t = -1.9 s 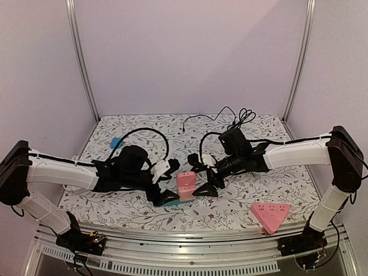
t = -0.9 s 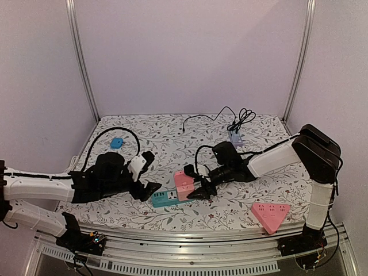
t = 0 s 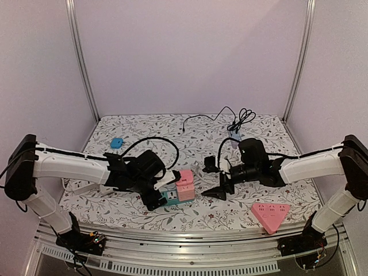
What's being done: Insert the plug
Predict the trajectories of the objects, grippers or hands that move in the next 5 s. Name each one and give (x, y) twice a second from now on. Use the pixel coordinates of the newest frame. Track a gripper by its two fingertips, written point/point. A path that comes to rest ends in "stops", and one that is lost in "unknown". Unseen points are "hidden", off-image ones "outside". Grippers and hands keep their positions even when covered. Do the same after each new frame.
teal power strip: (174, 197) (174, 196) (178, 177) (184, 155) (185, 148) (185, 148) (185, 148) (185, 148) (185, 148) (185, 148) hidden
pink cube adapter: (185, 185) (185, 182) (189, 163) (193, 141) (194, 135) stops
white power strip: (90, 183) (90, 183) (90, 183) (90, 183) (90, 183) (90, 183) (90, 183) (90, 183) (90, 183) (91, 180) (135, 186)
robot's left gripper: (155, 183)/(164, 204) (158, 189)/(163, 204) (165, 178)/(169, 187) (175, 145)/(181, 155) (155, 129)/(169, 144) (113, 147)/(131, 157) (91, 163)/(108, 172) (83, 165)/(94, 182) (86, 177)/(94, 190) (91, 170)/(97, 177) (149, 155)/(155, 165)
robot's right gripper: (202, 194)/(203, 171) (213, 188)/(215, 163) (225, 181)/(230, 153) (232, 178)/(240, 150) (235, 161)/(249, 139) (253, 168)/(275, 161) (251, 185)/(270, 182) (239, 187)/(258, 181) (237, 186)/(255, 179) (235, 186)/(253, 179) (236, 180)/(254, 173)

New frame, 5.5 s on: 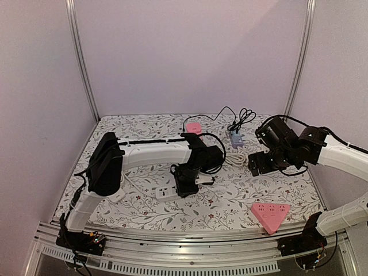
white plug adapter: (116, 195) (116, 195) (116, 195) (116, 195) (116, 195) (116, 195) hidden hidden (170, 156) (173, 159) (178, 163)
robot's left gripper: (181, 186)/(183, 197) (185, 179)/(191, 201) (115, 163)/(136, 171) (95, 189)/(117, 177) (98, 202)/(117, 189) (108, 199)/(128, 189) (110, 199)/(123, 192) (105, 167)/(120, 161) (155, 146)/(170, 159) (180, 147)/(191, 168) (181, 144)/(193, 164)
robot's right gripper: (249, 167)/(270, 161) (253, 162)/(275, 158) (246, 160)/(267, 155) (242, 160)/(263, 156) (243, 160)/(264, 156) (243, 161)/(264, 157) (242, 161)/(264, 157) (240, 154)/(261, 150) (221, 131)/(238, 132) (183, 147)/(194, 145) (174, 160)/(182, 159)

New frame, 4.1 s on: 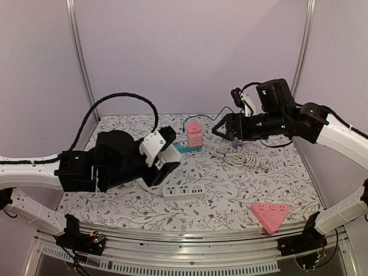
white plug adapter: (170, 156) (174, 160) (179, 164) (188, 161) (214, 156) (218, 158) (218, 160) (217, 161) (211, 159) (203, 149) (202, 145)
robot's left gripper: (165, 147)/(178, 163) (181, 148)/(192, 168) (181, 146)/(192, 166) (179, 144)/(195, 170) (159, 136)/(171, 167) (192, 160)/(198, 184) (204, 161)/(208, 176) (211, 163)/(213, 167) (193, 156)/(194, 160) (191, 151)/(192, 155) (189, 141)/(194, 155)
robot's right gripper: (212, 132)/(227, 133) (180, 149)/(191, 147) (174, 161)/(181, 160) (178, 162)/(180, 161) (212, 165)/(211, 161) (214, 171)/(212, 166) (213, 173)/(211, 168) (214, 173)/(212, 169) (223, 182)/(215, 151) (204, 160)/(203, 149) (204, 159)/(203, 155)

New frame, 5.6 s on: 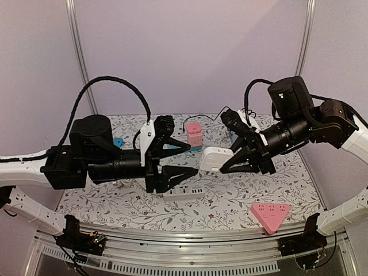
white plug adapter: (216, 159) (213, 168) (210, 167) (204, 162) (199, 151) (188, 145) (186, 150) (186, 156) (182, 159) (178, 162) (175, 167)
robot's left gripper: (190, 147)/(198, 170) (208, 166)/(211, 177) (205, 163)/(207, 170) (194, 157)/(195, 162) (188, 147)/(189, 152) (178, 141)/(179, 146) (170, 143)/(171, 148) (177, 154)/(179, 159) (162, 142)/(174, 170) (165, 159)/(170, 170) (169, 170)/(170, 174)
robot's right gripper: (221, 170)/(219, 166) (217, 177)/(215, 173) (217, 180)/(216, 175) (207, 184)/(204, 165) (195, 167)/(194, 163) (185, 161)/(185, 158) (199, 174)/(198, 153) (194, 162)/(193, 154) (189, 165)/(189, 161) (184, 167)/(184, 164) (181, 173)/(180, 170)

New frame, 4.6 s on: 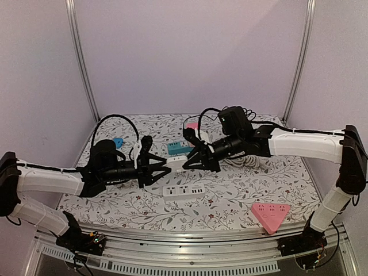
white power strip: (183, 192) (183, 192) (183, 192) (183, 192) (183, 192) (183, 192) (185, 192) (187, 190) (189, 188) stops
white plug adapter: (177, 163) (175, 168) (172, 173) (170, 178) (170, 180) (170, 180) (172, 181) (174, 180) (176, 178) stops
robot's left gripper: (167, 161)/(170, 170) (168, 174)/(169, 177) (167, 182)/(168, 185) (164, 178)/(166, 181) (164, 179)/(165, 182) (165, 180)/(166, 183) (166, 182)/(167, 185) (168, 181)/(170, 184) (170, 180)/(172, 183) (172, 179)/(174, 182) (163, 176)/(172, 188)
robot's right gripper: (183, 167)/(183, 164) (179, 176)/(179, 173) (178, 184)/(177, 181) (175, 180)/(175, 177) (175, 181)/(175, 178) (177, 182)/(176, 179) (177, 183)/(177, 181) (180, 183)/(180, 180) (182, 181)/(182, 178) (183, 180)/(183, 177) (183, 188)/(184, 179)

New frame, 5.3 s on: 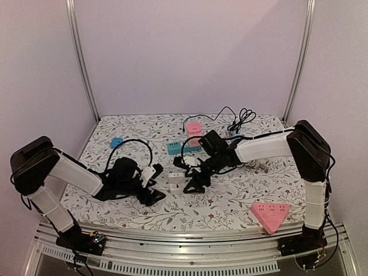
white power strip: (190, 186) (190, 186) (190, 186) (190, 186) (190, 186) (189, 185) (192, 185) (200, 187) stops
white plug adapter: (177, 178) (177, 178) (177, 178) (177, 178) (177, 178) (176, 174) (182, 170) (189, 174) stops
robot's left gripper: (156, 184)/(165, 197) (145, 167)/(157, 180) (123, 160)/(142, 168) (109, 161)/(130, 165) (101, 156)/(123, 157) (92, 153)/(114, 152) (95, 134)/(118, 131) (107, 131)/(126, 128) (107, 142)/(124, 138) (110, 144)/(126, 140) (115, 142)/(128, 140)
robot's right gripper: (185, 192)/(185, 176) (192, 173)/(197, 155) (198, 176)/(205, 159) (201, 184)/(207, 168) (200, 191)/(206, 176) (198, 190)/(202, 179) (204, 192)/(208, 183) (214, 195)/(221, 184) (216, 196)/(224, 185) stops

